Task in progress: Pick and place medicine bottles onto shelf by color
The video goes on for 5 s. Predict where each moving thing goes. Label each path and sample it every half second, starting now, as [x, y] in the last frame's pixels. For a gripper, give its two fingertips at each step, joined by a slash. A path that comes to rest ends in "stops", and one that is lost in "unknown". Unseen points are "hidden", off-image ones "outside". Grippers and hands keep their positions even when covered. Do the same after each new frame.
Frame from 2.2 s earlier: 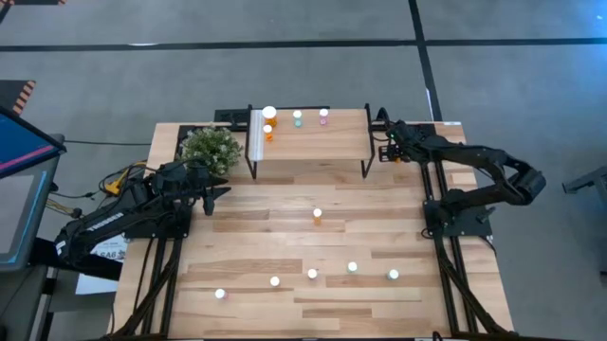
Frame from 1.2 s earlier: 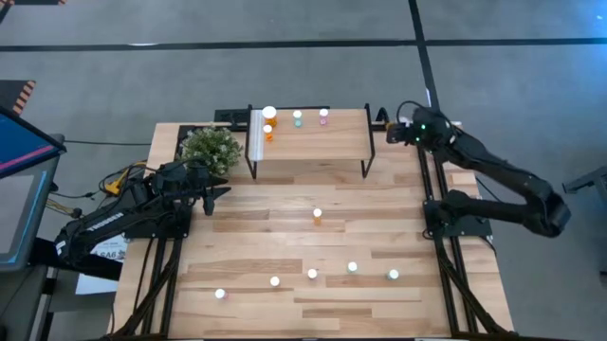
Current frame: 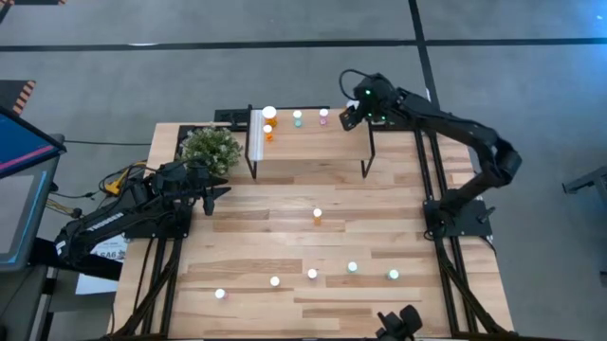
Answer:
robot's right gripper: [345, 112]/[356, 106] [345, 119]/[355, 112] stops

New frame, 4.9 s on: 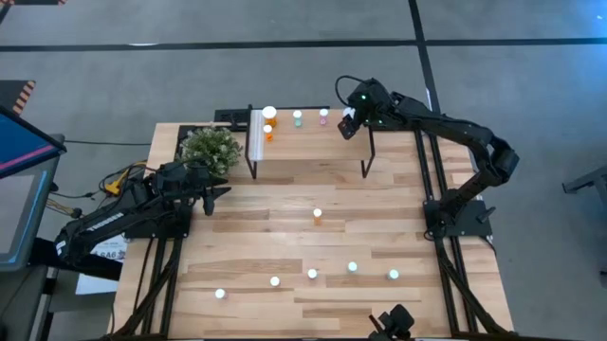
robot's left gripper: [228, 182]/[231, 188] [229, 182]/[231, 188] [229, 182]/[231, 188] [228, 182]/[231, 188] [229, 182]/[231, 188] [229, 182]/[231, 188] [224, 169]/[228, 174] [221, 161]/[224, 160] [224, 172]/[221, 179] [261, 197]/[259, 206] [293, 211]/[292, 218]
robot's right gripper: [342, 120]/[353, 112] [340, 121]/[354, 108] [343, 137]/[357, 122] [340, 199]/[346, 180] [331, 216]/[336, 197] [324, 217]/[328, 195] [318, 212]/[323, 189] [318, 214]/[322, 192] [321, 218]/[324, 194] [340, 215]/[343, 190] [353, 225]/[353, 199]

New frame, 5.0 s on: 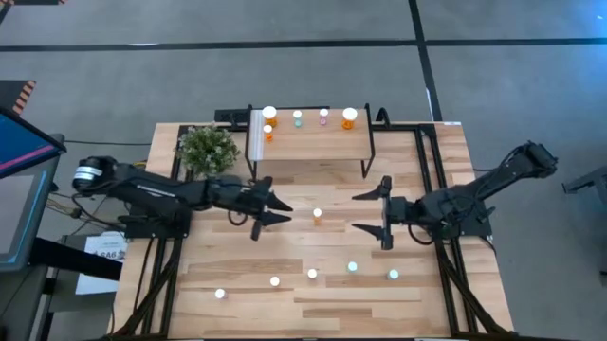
small orange medicine bottle: [318, 217] [318, 217] [318, 217] [318, 217] [318, 217] [318, 217] [318, 217] [318, 217] [319, 217] [312, 198] [280, 147]
robot's left gripper: [293, 211]/[292, 218] [313, 213]/[311, 221] [312, 195]/[314, 203] [311, 199]/[312, 207] [315, 205]/[318, 220] [316, 206]/[319, 221] [316, 209]/[320, 224] [317, 209]/[320, 218] [320, 212]/[322, 218] [313, 193]/[315, 199] [280, 140]/[284, 145]
robot's right gripper: [353, 225]/[353, 199] [356, 219]/[359, 194] [371, 205]/[373, 183] stops

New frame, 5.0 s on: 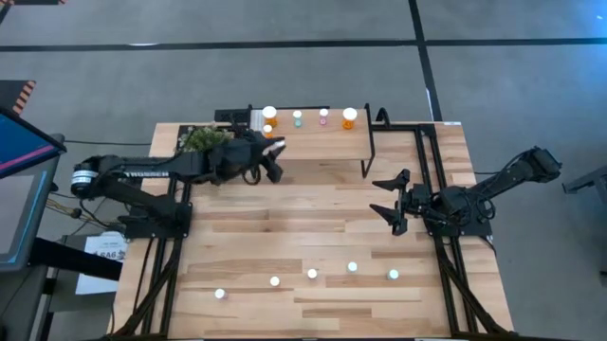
small orange medicine bottle: [280, 147] [293, 137] stops
robot's left gripper: [280, 140]/[284, 145] [295, 126]/[300, 130] [293, 127]/[298, 131] [291, 128]/[296, 132] [293, 129]/[297, 133] [291, 128]/[299, 134] [286, 121]/[295, 129] [284, 167]/[288, 178] [267, 234]/[267, 245] [239, 265]/[237, 276] [226, 274]/[224, 285]

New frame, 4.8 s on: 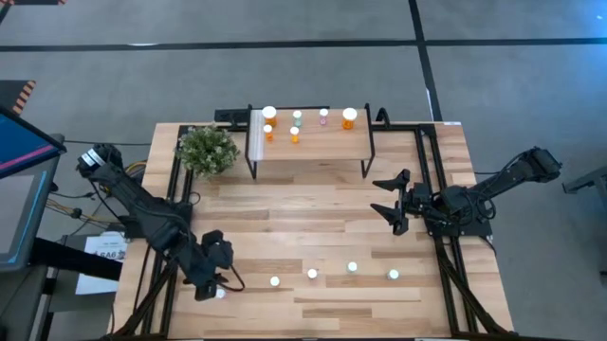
small pink medicine bottle: [221, 295] hidden hidden hidden hidden hidden hidden hidden [269, 149] stops
robot's left gripper: [228, 270]/[227, 281] [224, 273]/[223, 284] [222, 282]/[221, 295] [222, 284]/[221, 303] [220, 286]/[219, 304] [222, 289]/[221, 298] [240, 245]/[240, 254] [258, 155]/[260, 161] [273, 146]/[275, 152] [269, 140]/[271, 146] [268, 145]/[270, 151]

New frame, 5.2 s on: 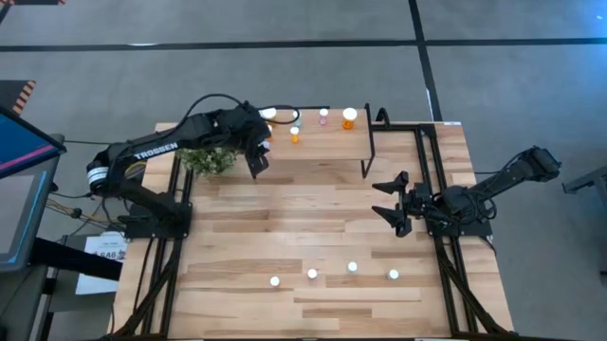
robot's left gripper: [265, 144]/[267, 150] [267, 141]/[269, 146] [266, 140]/[270, 147] [262, 134]/[266, 142] [250, 147]/[253, 156] [265, 227]/[265, 238] [273, 268]/[271, 281] [279, 275]/[277, 292] [281, 278]/[279, 291] [288, 267]/[287, 271] [295, 203]/[297, 208]

